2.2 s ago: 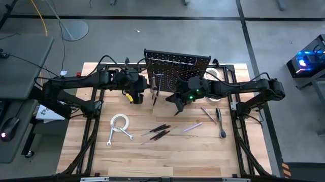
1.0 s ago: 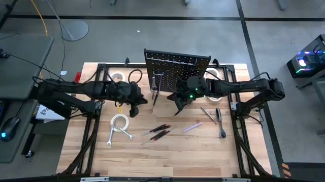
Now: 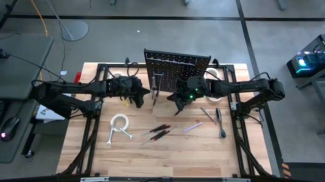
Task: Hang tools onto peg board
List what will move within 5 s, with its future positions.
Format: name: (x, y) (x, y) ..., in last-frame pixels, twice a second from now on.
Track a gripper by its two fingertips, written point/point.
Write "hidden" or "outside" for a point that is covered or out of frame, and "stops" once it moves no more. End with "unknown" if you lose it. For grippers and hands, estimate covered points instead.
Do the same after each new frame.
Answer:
robot's left gripper: (149, 91)/(149, 91) (151, 97)/(151, 97) (154, 92)/(154, 92) (156, 84)/(156, 84) (154, 79)/(154, 79) (149, 82)/(149, 82) (135, 110)/(135, 110) (125, 130)/(124, 134) (129, 129)/(127, 136) (129, 134)/(128, 137) (128, 133)/(125, 138)

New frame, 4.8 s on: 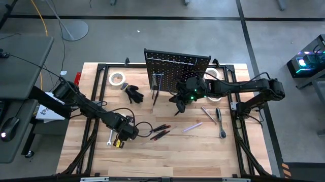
silver wrench: hidden hidden hidden hidden hidden (153, 85) (152, 84) (152, 82) (151, 80) (145, 77) (143, 75)
robot's left gripper: (129, 134)/(127, 137) (128, 132)/(125, 137) (130, 128)/(130, 128) (146, 88)/(146, 88) (156, 85)/(156, 85) (156, 84)/(156, 84) (155, 83)/(155, 84) (155, 81)/(155, 81) (153, 78)/(154, 80) (147, 74)/(148, 76) (143, 70)/(146, 74)

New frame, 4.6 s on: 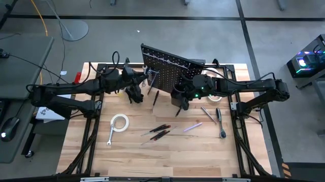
black pegboard: (172, 72) (171, 72) (171, 71) (171, 71) (174, 70) (176, 72) (174, 74) (174, 74) (179, 71) (182, 68) (182, 63)
silver wrench: (144, 76) (142, 75) (141, 74) (139, 74) (142, 76) (144, 79) (146, 85) (150, 89) (156, 93) (155, 98) (154, 99)
silver wrench: (150, 81) (150, 80) (150, 79) (150, 79) (153, 78) (155, 79) (155, 84) (155, 89) (158, 94) (164, 101) (169, 104)
silver wrench: (150, 79) (151, 78) (151, 77) (151, 77) (153, 76) (155, 77) (155, 82) (156, 88) (158, 95) (163, 108) (167, 116)
robot's left gripper: (147, 73)/(148, 75) (142, 70)/(146, 74) (141, 72)/(145, 76) (140, 73)/(144, 75) (142, 77)/(146, 77) (145, 80)/(148, 80) (146, 87)/(150, 86) (146, 87)/(150, 87) (148, 82)/(151, 81) (149, 81)/(152, 81) (150, 77)/(153, 77)
robot's right gripper: (172, 96)/(172, 96) (172, 96)/(172, 96) (172, 96)/(172, 96) (172, 96)/(172, 96) (172, 96)/(172, 96) (172, 97)/(172, 97) (172, 97)/(172, 97) (172, 96)/(172, 96) (169, 88)/(169, 88) (169, 83)/(169, 83) (170, 74)/(170, 74)

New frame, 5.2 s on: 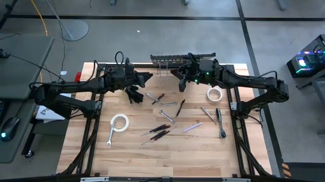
black pegboard: (183, 60) (183, 60) (183, 59) (183, 58) (178, 55) (171, 59) (163, 59) (160, 57) stops
robot's left gripper: (149, 72)/(152, 74) (147, 62)/(151, 67) (149, 57)/(153, 63) (160, 58)/(161, 64) (158, 58)/(159, 60) (149, 62)/(150, 63) (141, 58)/(141, 60) (138, 55)/(140, 60) (131, 55)/(134, 63) (124, 86)/(124, 93) (144, 99)/(144, 108)
robot's right gripper: (171, 72)/(171, 72) (171, 71)/(171, 71) (171, 72)/(171, 72) (171, 73)/(171, 73) (171, 71)/(171, 71) (175, 73)/(175, 73) (186, 74)/(186, 74) stops

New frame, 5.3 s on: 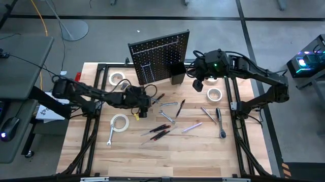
silver wrench: (152, 100) (152, 100) (152, 100) (152, 100) (152, 99) (149, 97) (146, 102) (145, 88) (138, 66) (142, 75) (139, 74)
black and red screwdriver: (156, 101) (156, 101) (156, 101) (156, 101) (156, 98) (151, 96) (147, 95) (148, 95) (151, 96) (154, 97) (158, 99)
robot's left gripper: (151, 97)/(152, 105) (150, 97)/(151, 102) (151, 99)/(150, 102) (151, 98)/(151, 101) (151, 101)/(151, 101) (150, 99)/(150, 99) (145, 104)/(145, 104) (142, 82)/(142, 82) (135, 66)/(135, 66) (142, 76)/(142, 76) (139, 75)/(139, 75)
robot's right gripper: (187, 73)/(187, 73) (187, 73)/(187, 73) (187, 73)/(187, 73) (187, 73)/(187, 73) (186, 74)/(186, 74) (186, 74)/(186, 74) (186, 74)/(186, 74) (179, 72)/(179, 72) stops

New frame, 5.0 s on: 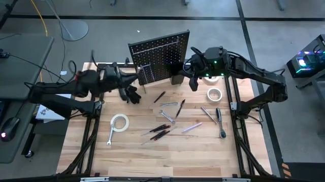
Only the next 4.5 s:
silver wrench: (139, 74) (144, 78) (150, 77) (152, 77) (154, 77) (160, 75) (159, 54) (152, 50) (150, 53) (148, 57)
robot's left gripper: (139, 75)/(139, 75) (146, 77)/(146, 78) (153, 76)/(153, 77) (159, 77)/(159, 77) (158, 76)/(158, 76) (150, 73)/(151, 77) (143, 78)/(143, 81) (143, 63)/(142, 66) stops
robot's right gripper: (178, 73)/(178, 73) (159, 76)/(159, 74) (154, 74)/(154, 68) (155, 74)/(154, 69) (154, 73)/(154, 73) (162, 69)/(162, 69) (161, 51)/(161, 51) (157, 44)/(157, 44) (155, 50)/(155, 50) (153, 53)/(153, 53)

